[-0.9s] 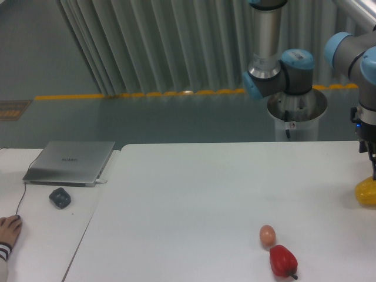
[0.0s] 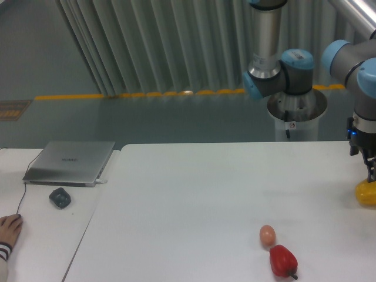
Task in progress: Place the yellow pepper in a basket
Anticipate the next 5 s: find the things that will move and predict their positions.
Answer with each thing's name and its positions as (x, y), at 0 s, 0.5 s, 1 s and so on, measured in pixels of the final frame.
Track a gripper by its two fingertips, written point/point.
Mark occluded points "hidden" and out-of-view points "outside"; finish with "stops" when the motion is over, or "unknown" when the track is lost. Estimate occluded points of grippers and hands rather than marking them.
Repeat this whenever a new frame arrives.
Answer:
yellow bell pepper: (368, 193) (368, 193) (368, 193) (368, 193) (368, 193) (368, 193) (368, 193) (370, 193) (371, 190) (373, 183) hidden
gripper: (370, 179)/(353, 155) (365, 180)/(346, 157) (372, 190)/(357, 164) (374, 199)/(362, 172) (375, 196)/(363, 169) outside/(364, 171) outside/(368, 173) outside/(375, 179) outside outside outside

